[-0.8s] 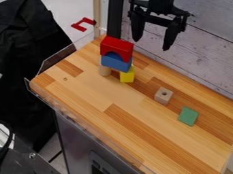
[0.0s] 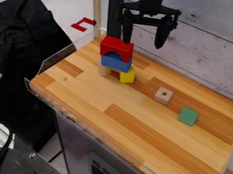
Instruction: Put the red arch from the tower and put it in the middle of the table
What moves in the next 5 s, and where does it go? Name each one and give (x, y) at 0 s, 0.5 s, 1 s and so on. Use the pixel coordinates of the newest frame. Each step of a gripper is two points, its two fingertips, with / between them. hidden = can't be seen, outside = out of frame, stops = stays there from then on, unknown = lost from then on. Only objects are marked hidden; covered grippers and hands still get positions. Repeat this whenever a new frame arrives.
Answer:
red arch block: (117, 49) (117, 49) (117, 49) (117, 49) (117, 49) (117, 49) (117, 48) (117, 48) (117, 48) (120, 70) (121, 89)
black robot gripper: (127, 43)/(157, 48) (120, 45)/(148, 43) (113, 46)/(138, 38) (109, 48)/(132, 36) (108, 49)/(128, 36) (106, 51)/(125, 37) (107, 52)/(124, 39) (108, 51)/(123, 40) (109, 51)/(123, 40) (112, 72)/(127, 63) (112, 92)/(127, 82)

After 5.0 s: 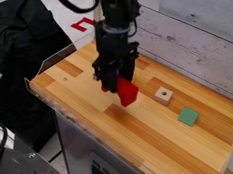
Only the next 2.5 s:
red arch block: (121, 89) (122, 99) (123, 102) stops
black robot gripper: (112, 92)/(127, 82) (116, 102)/(129, 92) (117, 106)/(129, 95) (115, 92)/(133, 78) (113, 68)/(139, 49) (111, 48)/(144, 26)

